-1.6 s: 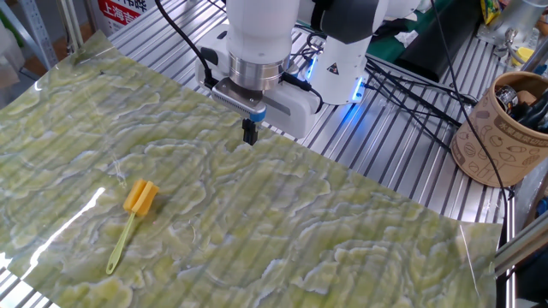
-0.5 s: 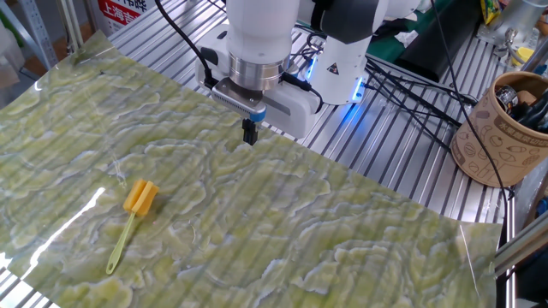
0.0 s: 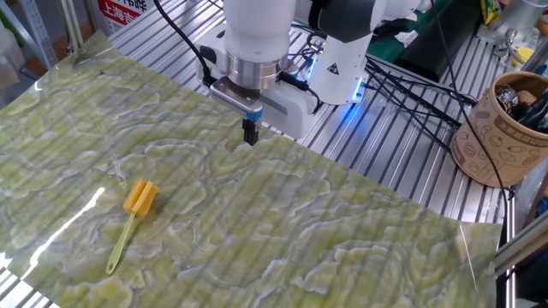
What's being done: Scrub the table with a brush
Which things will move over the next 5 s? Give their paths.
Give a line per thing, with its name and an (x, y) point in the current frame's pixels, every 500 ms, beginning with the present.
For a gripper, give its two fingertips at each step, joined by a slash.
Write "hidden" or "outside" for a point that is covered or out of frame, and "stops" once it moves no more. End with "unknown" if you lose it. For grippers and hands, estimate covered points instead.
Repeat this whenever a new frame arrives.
gripper: (250, 141)/(250, 141) (250, 139)/(250, 139) (251, 131)/(251, 131) (250, 130)/(250, 130) (232, 134)/(232, 134) (215, 143)/(215, 143) (207, 153)/(207, 153) (208, 153)/(208, 153) (206, 154)/(206, 154) (194, 162)/(194, 162) (188, 167)/(188, 167)

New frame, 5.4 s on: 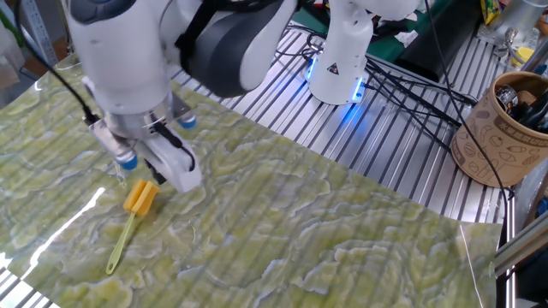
gripper: (161, 178)/(161, 178) (155, 182)/(155, 182) (147, 186)/(147, 186) (142, 194)/(142, 194) (137, 204)/(137, 204) (135, 209)/(135, 209) (135, 209)/(135, 209) (135, 209)/(135, 209) (125, 204)/(143, 216) (115, 204)/(147, 225) (114, 208)/(146, 228)

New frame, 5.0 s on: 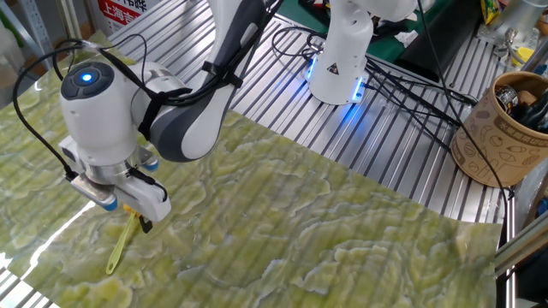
gripper: (114, 209)/(146, 228) (113, 213)/(145, 232) (114, 214)/(145, 233) (112, 216)/(144, 235) (114, 215)/(144, 236) (115, 224)/(146, 244) (112, 225)/(144, 244) (112, 226)/(144, 244) (112, 226)/(144, 244) (112, 226)/(144, 244) (126, 234)/(130, 236)

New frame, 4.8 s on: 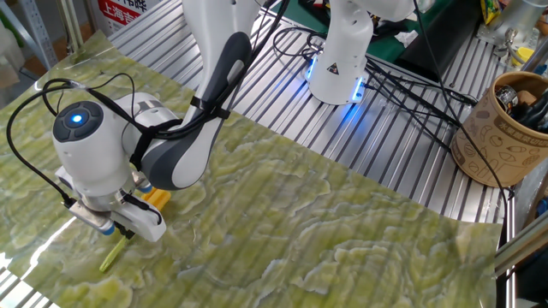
yellow sponge brush with green handle: (136, 227) (137, 228) (142, 228) (153, 228) (159, 230) (166, 234) (171, 236) (178, 240) (183, 244) (190, 246) (193, 253)
gripper: (112, 226)/(144, 244) (129, 235)/(129, 235) (133, 236)/(133, 236) (140, 237)/(140, 237) (150, 237)/(150, 237) (156, 242)/(156, 242) (162, 247)/(162, 247) (165, 247)/(165, 247) (175, 252)/(175, 252) (181, 256)/(181, 256) (184, 257)/(184, 257)

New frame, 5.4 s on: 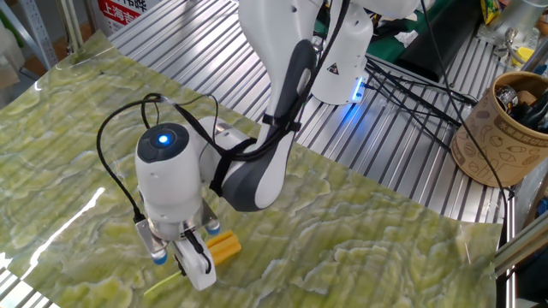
yellow sponge brush with green handle: (194, 261) (191, 264) (188, 263) (187, 260) (178, 249) (170, 237) (166, 232) (160, 229) (164, 236) (177, 243) (182, 246)
gripper: (185, 270)/(185, 270) (181, 274)/(181, 274) (178, 273)/(178, 273) (176, 268)/(176, 268) (166, 255)/(166, 255) (161, 246)/(161, 246) (157, 238)/(157, 238) (148, 237)/(148, 237) (155, 245)/(155, 245) (171, 251)/(171, 251) (187, 259)/(187, 259)

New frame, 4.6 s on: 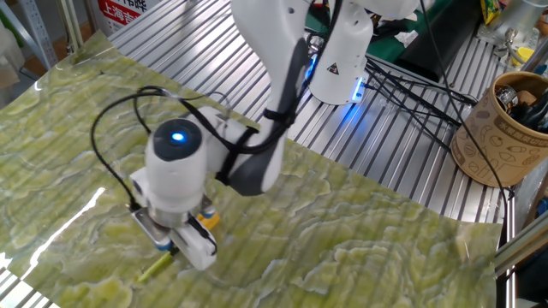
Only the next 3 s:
yellow sponge brush with green handle: (180, 245) (182, 246) (185, 248) (188, 249) (190, 250) (193, 252) (195, 253)
gripper: (171, 251)/(171, 251) (187, 259)/(187, 259) stops

